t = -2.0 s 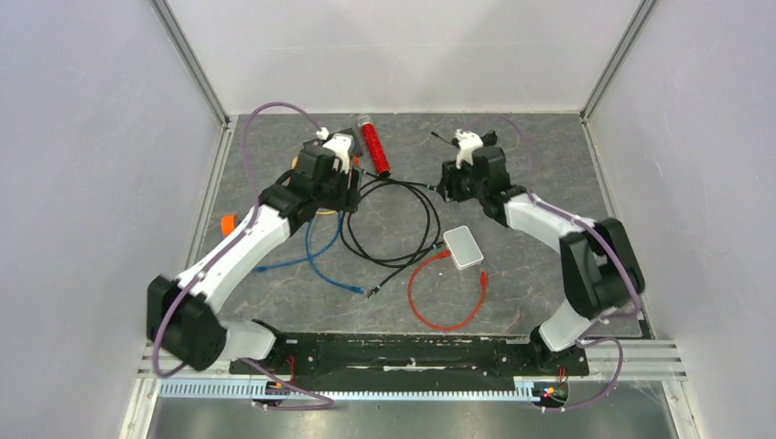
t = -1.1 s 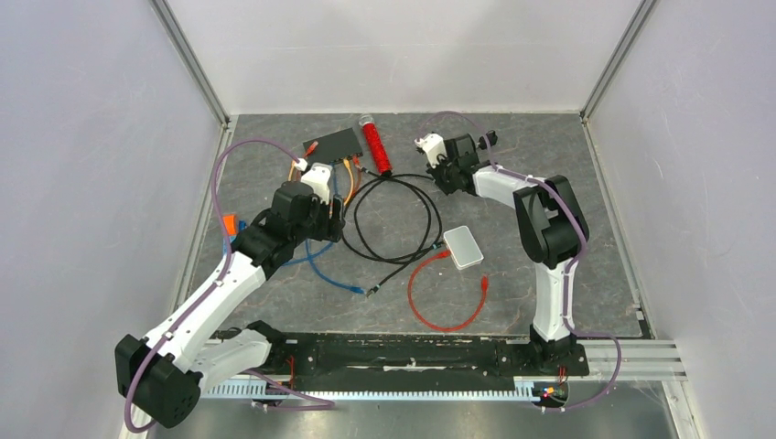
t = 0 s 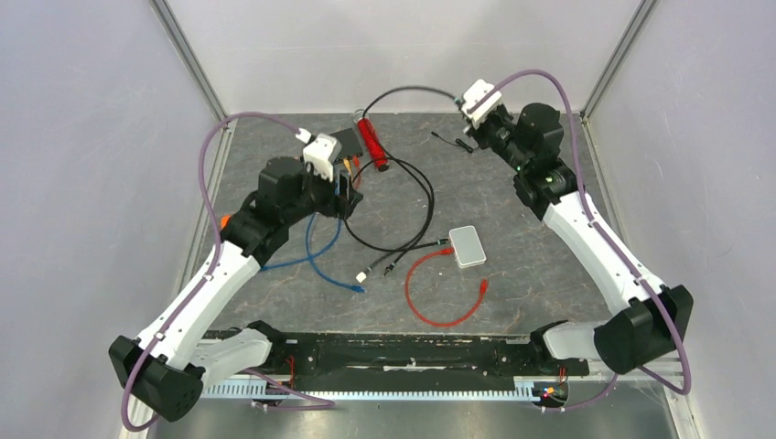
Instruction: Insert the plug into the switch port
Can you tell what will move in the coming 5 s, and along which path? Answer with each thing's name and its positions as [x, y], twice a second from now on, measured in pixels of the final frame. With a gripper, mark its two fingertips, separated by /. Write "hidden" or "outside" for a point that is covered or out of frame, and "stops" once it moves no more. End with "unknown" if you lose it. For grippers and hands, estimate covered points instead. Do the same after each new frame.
coiled black network cable: [394, 192] [388, 219] stops
robot's left gripper: [340, 186]/[362, 195] [387, 147]/[398, 162] [411, 178]/[417, 183] [422, 190]/[426, 194] [422, 198]/[426, 201] [426, 201]/[426, 201] [419, 219]/[419, 219] [433, 245]/[433, 245] [442, 264]/[442, 264] [442, 267]/[442, 267] [443, 271]/[443, 271]
robot's right gripper: [465, 104]/[466, 104] [444, 181]/[445, 180] [440, 187]/[440, 186] [430, 195]/[430, 195] [429, 197]/[429, 196] [429, 201]/[433, 189] [455, 204]/[469, 192] [460, 230]/[473, 227] [465, 238]/[481, 235] [459, 243]/[470, 239] [458, 244]/[467, 240]

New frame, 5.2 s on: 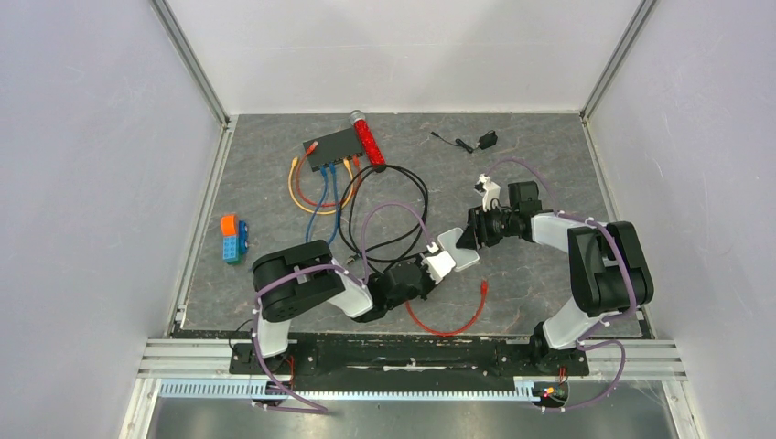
coiled black network cable: [384, 218] [384, 221] [384, 226] [384, 228] [384, 233] [384, 238] stops
short red network cable: [444, 296] [447, 299] [450, 301] [450, 301] [450, 304] [452, 307] [455, 308] [456, 302] [454, 298] stops
robot's left gripper: [443, 270]/[443, 270] [446, 273]/[446, 273] [445, 274]/[445, 274] [443, 273]/[443, 273] [446, 276]/[446, 276] [450, 280]/[450, 280] [452, 275]/[452, 275] [452, 273]/[452, 273] [450, 262]/[459, 271] [433, 235]/[453, 250] [355, 219]/[382, 235]
robot's right gripper: [457, 244]/[467, 240] [455, 244]/[464, 240] [454, 245]/[464, 242] [457, 249]/[465, 247] [459, 252]/[466, 251] [463, 257]/[469, 257] [461, 248]/[467, 249] [465, 243]/[470, 246] [456, 219]/[466, 225] [482, 165]/[503, 166] [485, 128]/[508, 126]

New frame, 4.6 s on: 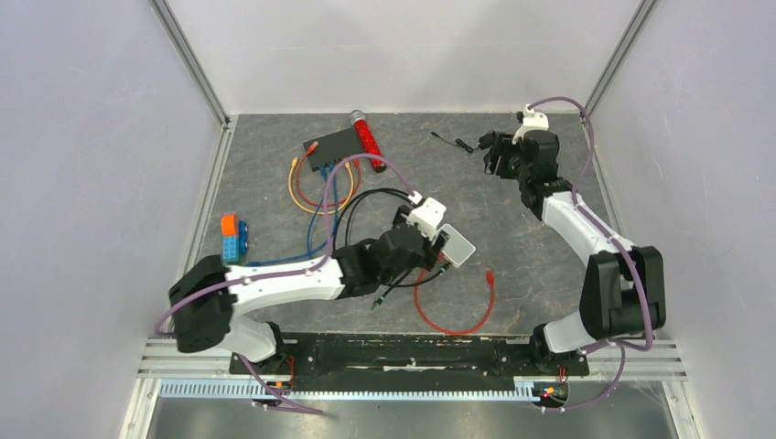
black power adapter with cord: [470, 141] [470, 141] [472, 141] [476, 139] [479, 135] [479, 135] [480, 135] [486, 144] [507, 182] [528, 227] [527, 228]
robot's left gripper: [418, 227]/[440, 242] [348, 221]/[374, 238] [344, 223]/[368, 240] [345, 222]/[368, 240] [335, 217]/[361, 234] [332, 218]/[358, 233] [333, 218]/[359, 234] [333, 218]/[359, 234] [328, 217]/[355, 232] stops
robot's right gripper: [488, 157]/[510, 158] [482, 126]/[506, 124] [479, 136]/[504, 134] [494, 141]/[503, 140] [520, 138]/[527, 138] [493, 143]/[503, 146] [481, 134]/[492, 139] [487, 140]/[489, 141] [530, 196]/[531, 197] [528, 236]/[534, 244] [521, 200]/[531, 196]

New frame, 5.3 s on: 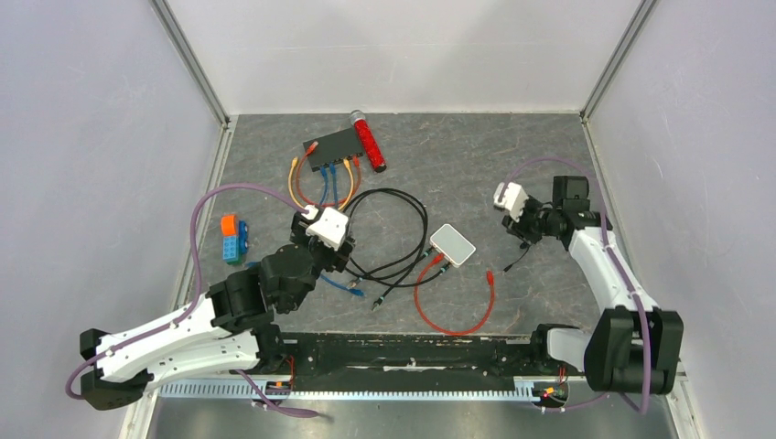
robot's left gripper: [324, 217]/[351, 232] [321, 217]/[348, 232] [320, 216]/[347, 231] [319, 217]/[346, 231] [319, 217]/[346, 232] [318, 217]/[346, 232] [319, 219]/[346, 233] [348, 222]/[373, 229] [366, 212]/[385, 211] [402, 219]/[415, 218] [418, 223]/[429, 223]
robot's right gripper: [508, 229]/[512, 220] [507, 263]/[507, 257] [508, 273]/[508, 268] [508, 273]/[507, 267] [507, 259]/[506, 252] [506, 267]/[505, 262] [505, 265]/[505, 264] [494, 257]/[494, 257] [484, 259]/[485, 259] [482, 260]/[482, 260] [477, 263]/[478, 263]

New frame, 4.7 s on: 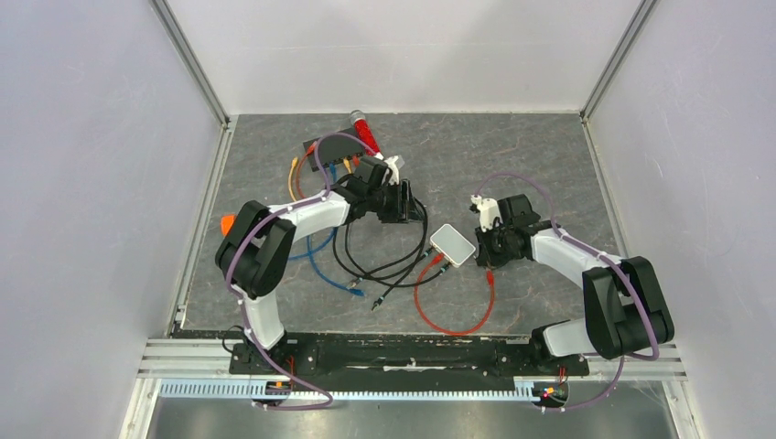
small white network switch: [452, 245] [452, 245] [453, 241] [457, 240] [459, 236] stops
short red network cable: [452, 296] [452, 296] [455, 294] [457, 291] [461, 287] [461, 285] [461, 284] [461, 283] stops
robot's left gripper: [411, 221]/[422, 220] [422, 230]/[433, 230] [431, 234]/[441, 235] [434, 236]/[443, 238] [436, 235]/[444, 238] [434, 219]/[444, 222] [442, 220]/[452, 222] [446, 223]/[454, 225] stops
robot's right gripper: [479, 262]/[480, 261] [476, 264]/[476, 263] [475, 260]/[475, 260] [478, 259]/[478, 259] [481, 253]/[481, 253] [481, 253]/[481, 253] [481, 250]/[481, 250] [479, 249]/[479, 249] [480, 249]/[480, 248] stops

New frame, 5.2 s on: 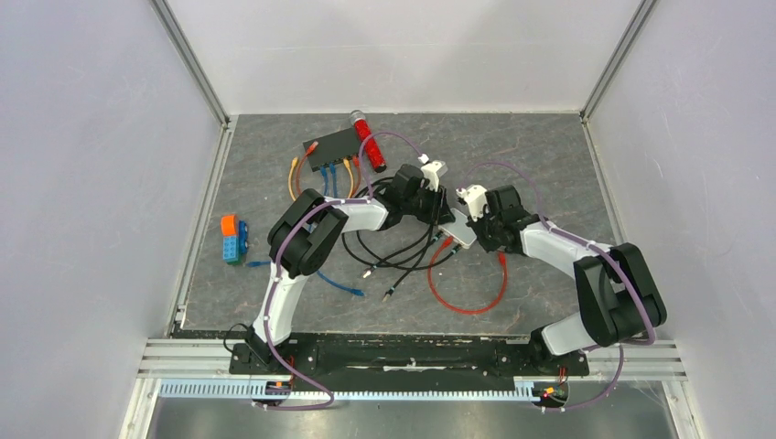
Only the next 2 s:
robot's left gripper: [450, 220]/[456, 223] [450, 220]/[456, 223] [449, 221]/[458, 225] [399, 166]/[422, 170] [322, 189]/[349, 199]
robot's right gripper: [480, 239]/[480, 239] [478, 234]/[478, 234] [481, 199]/[485, 196] [479, 204]/[492, 198] [489, 203]/[528, 193]

